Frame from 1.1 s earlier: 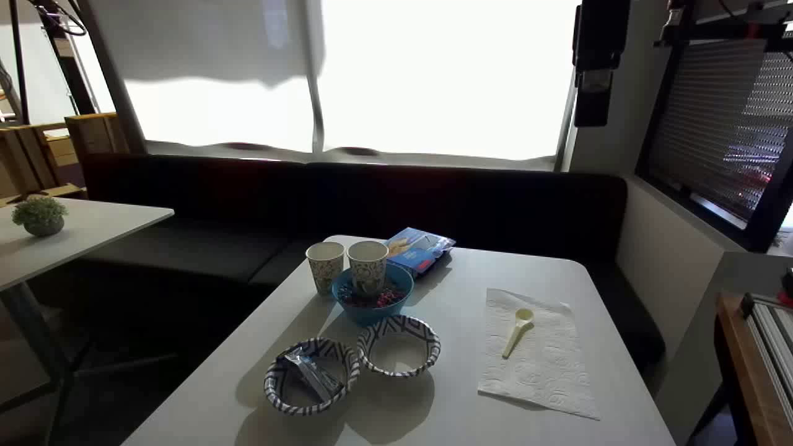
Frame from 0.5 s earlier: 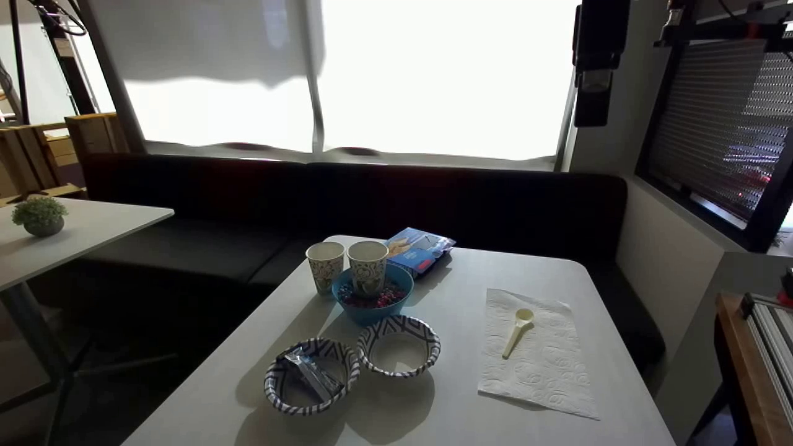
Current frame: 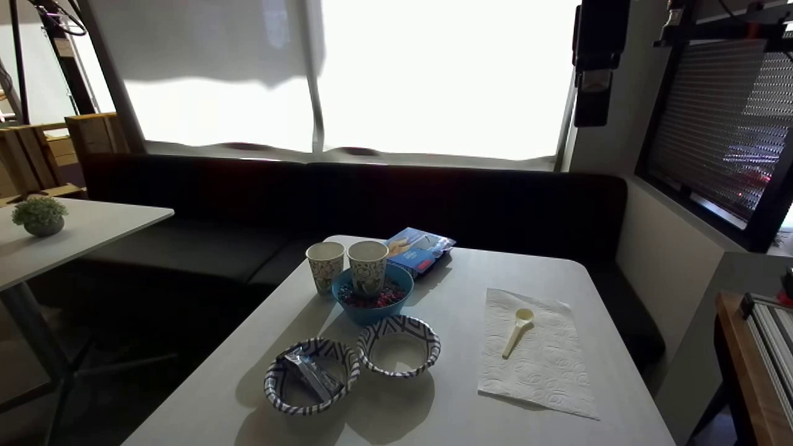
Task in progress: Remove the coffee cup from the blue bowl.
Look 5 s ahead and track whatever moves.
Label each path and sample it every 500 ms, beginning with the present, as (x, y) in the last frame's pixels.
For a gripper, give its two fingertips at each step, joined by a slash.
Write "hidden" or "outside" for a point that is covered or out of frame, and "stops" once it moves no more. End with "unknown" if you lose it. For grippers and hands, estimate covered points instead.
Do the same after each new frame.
gripper: (584, 125)/(588, 126) (530, 147)/(519, 156) (488, 196)/(478, 212) (438, 207)/(426, 222) (398, 213)/(384, 229) (391, 216)/(376, 232) (387, 219)/(370, 235) (376, 238)/(358, 256) (364, 258)/(354, 269) (363, 267)/(359, 273) (363, 261)/(363, 262)

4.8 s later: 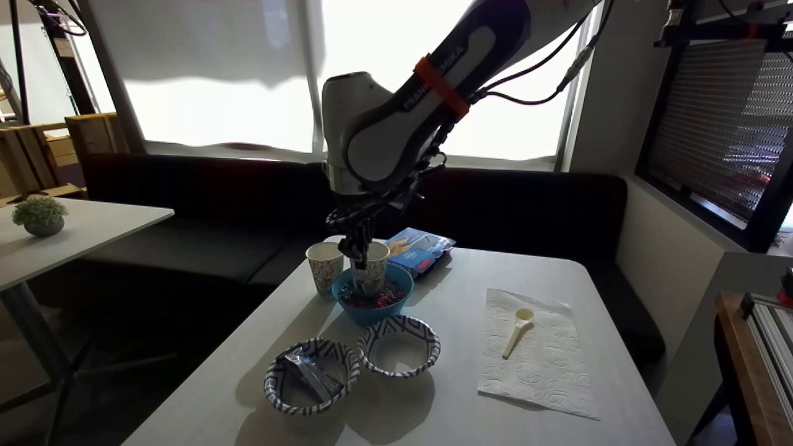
patterned paper coffee cup: (369, 269) (369, 261) (365, 252) (377, 230) (398, 215) (451, 220) (491, 224) (502, 226) (504, 229) (508, 236) (512, 243)
gripper: (362, 265)/(361, 266) (362, 255)/(362, 256) (357, 249)/(356, 250) (365, 225)/(364, 226) (387, 207)/(386, 207) (440, 213)/(439, 214) (491, 215)/(490, 215) (491, 215)/(490, 216) (494, 218)/(493, 218) (497, 227)/(497, 227) (505, 235)/(504, 235)

